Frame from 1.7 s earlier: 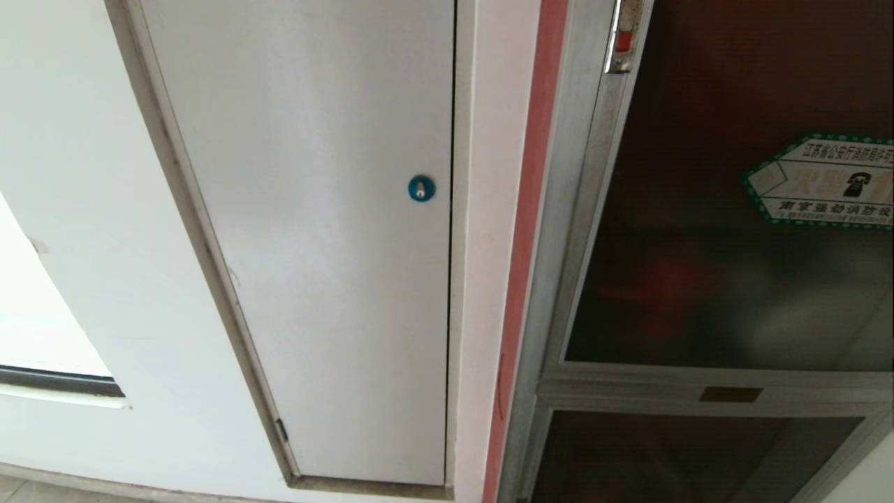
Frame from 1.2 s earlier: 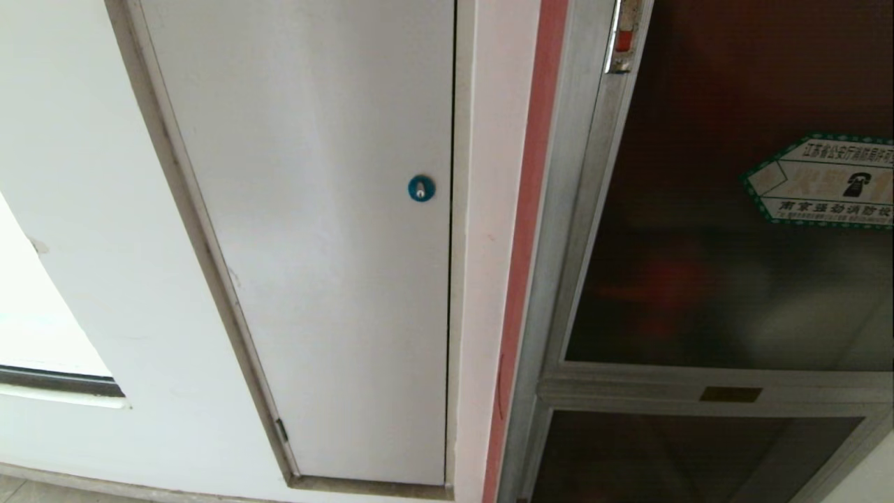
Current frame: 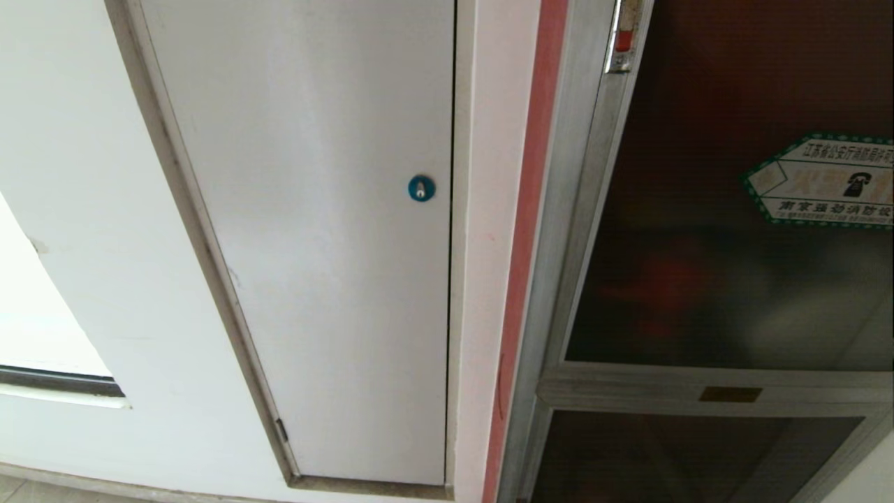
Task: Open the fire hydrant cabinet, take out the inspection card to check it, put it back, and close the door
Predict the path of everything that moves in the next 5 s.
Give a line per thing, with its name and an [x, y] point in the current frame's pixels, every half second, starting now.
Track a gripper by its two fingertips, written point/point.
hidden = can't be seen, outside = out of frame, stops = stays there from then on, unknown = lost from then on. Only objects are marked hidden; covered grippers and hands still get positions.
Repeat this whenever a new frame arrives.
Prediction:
right gripper: outside outside [684, 46]/[688, 36] [647, 29]/[652, 20] [631, 29]/[635, 22] [618, 41]/[622, 34] [614, 47]/[618, 40] [620, 54]/[624, 47] [627, 62]/[632, 54] [638, 61]/[666, 55] [651, 51]/[730, 50]

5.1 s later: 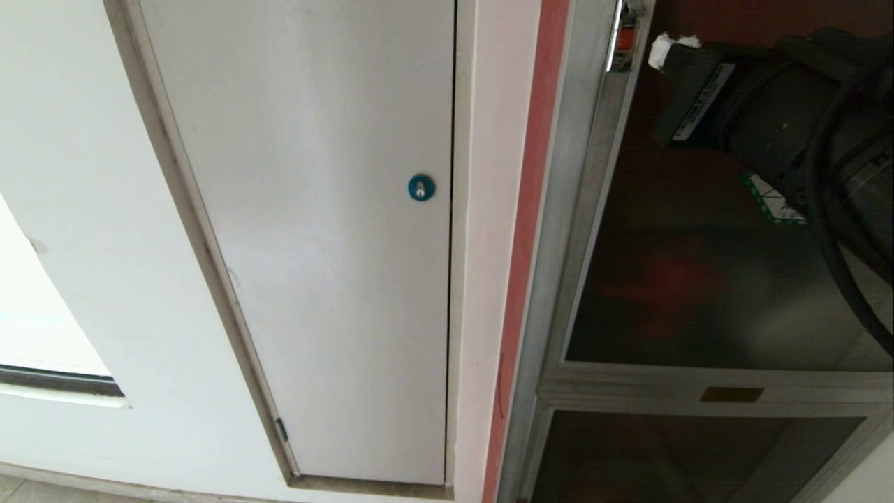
glass fire cabinet door: [765, 175] [765, 175] [765, 175] [765, 175] [765, 175] [765, 175] [765, 175] [770, 179] [779, 189] [786, 193] [791, 196]
right gripper: [655, 49]/[747, 49] [630, 23]/[717, 26] [605, 13]/[703, 14] [610, 8]/[696, 8] [615, 4]/[690, 1] [624, 4]/[657, 4] [628, 3]/[651, 3] [641, 7]/[660, 5] [675, 7]/[691, 4] [691, 5]/[717, 1] [720, 1]/[764, 0]

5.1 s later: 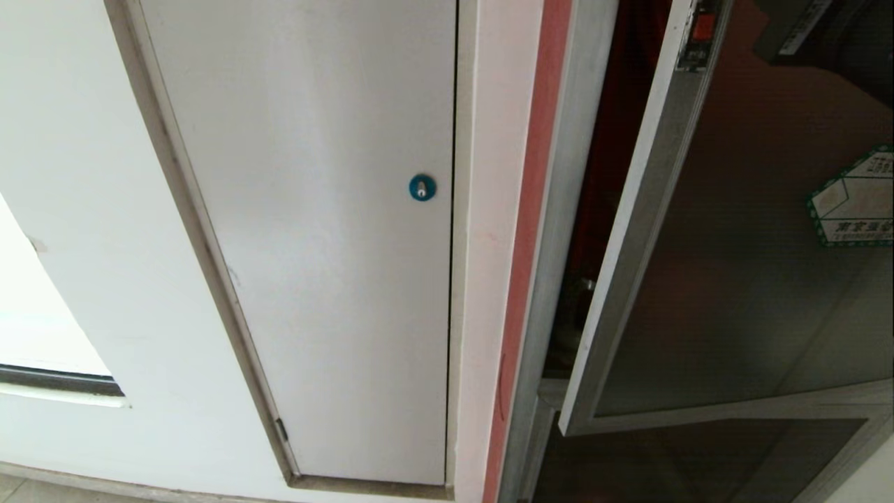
right gripper: [729, 0]/[779, 0] [727, 0]/[782, 0] [849, 10]/[893, 0] outside outside outside outside outside outside outside outside

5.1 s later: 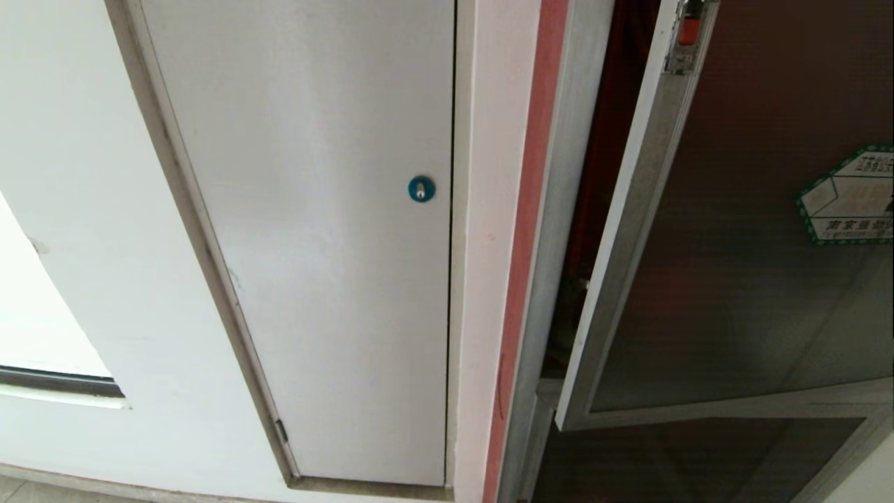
glass fire cabinet door: [786, 194] [786, 194] [786, 194] [786, 194] [786, 194] [786, 194] [786, 194] [789, 195] [805, 206] [830, 257] [857, 331]
left gripper: outside [103, 422]/[96, 414] [308, 302]/[304, 294] [460, 264]/[457, 258] [503, 262]/[500, 257] [547, 261]/[543, 256] [583, 267]/[579, 262] [602, 278]/[597, 273] [628, 293]/[624, 287] [690, 328]/[685, 322] [775, 375]/[768, 367]

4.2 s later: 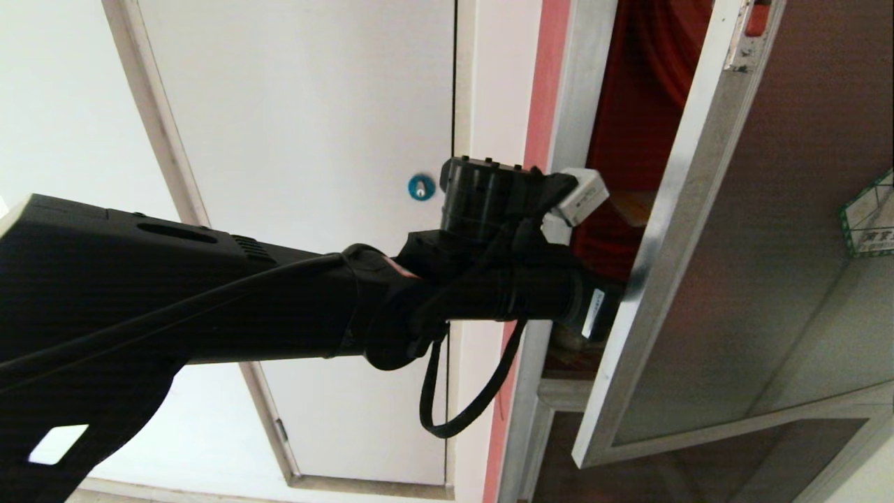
glass fire cabinet door: [814, 212] [841, 286] [867, 360] [888, 419] hidden hidden [880, 465] stops
left gripper: [640, 300]/[636, 295] [724, 347]/[718, 340] [808, 393]/[801, 385] [878, 436]/[870, 426] [886, 463]/[882, 453] [893, 492]/[893, 481] [816, 454]/[808, 443] [553, 375]/[548, 369] [372, 326]/[367, 319] [145, 319]/[138, 310] outside

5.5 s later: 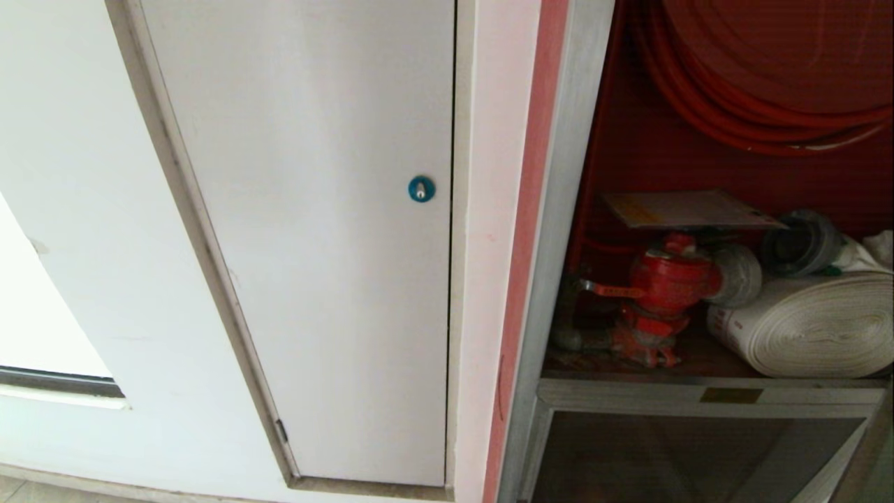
glass fire cabinet door: [879, 462] [879, 462] [875, 455] [866, 436] [857, 417] [823, 258] [766, 183] [741, 167] [729, 161] stops

